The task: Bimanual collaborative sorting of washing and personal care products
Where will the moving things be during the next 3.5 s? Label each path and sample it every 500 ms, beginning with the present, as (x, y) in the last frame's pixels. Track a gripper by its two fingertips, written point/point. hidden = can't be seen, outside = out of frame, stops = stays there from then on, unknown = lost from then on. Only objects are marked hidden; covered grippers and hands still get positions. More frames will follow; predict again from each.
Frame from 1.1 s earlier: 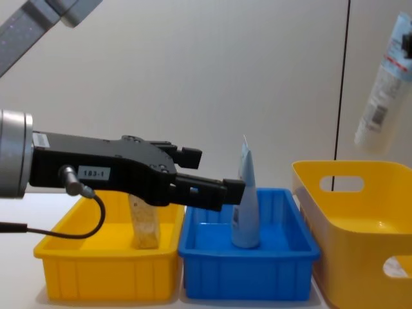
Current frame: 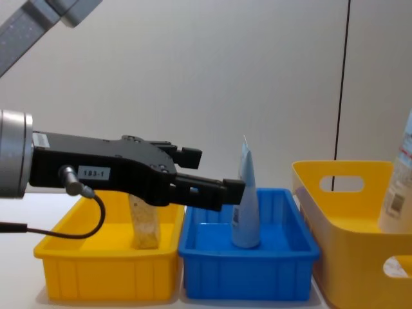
light blue and white tube with red stripe: (407, 175) (411, 214) stops
right gripper: outside (404, 155)/(411, 152) (391, 158)/(411, 148) (377, 124)/(411, 115) (365, 73)/(410, 66) (347, 90)/(396, 82) (335, 133)/(380, 118) (329, 161)/(370, 142)

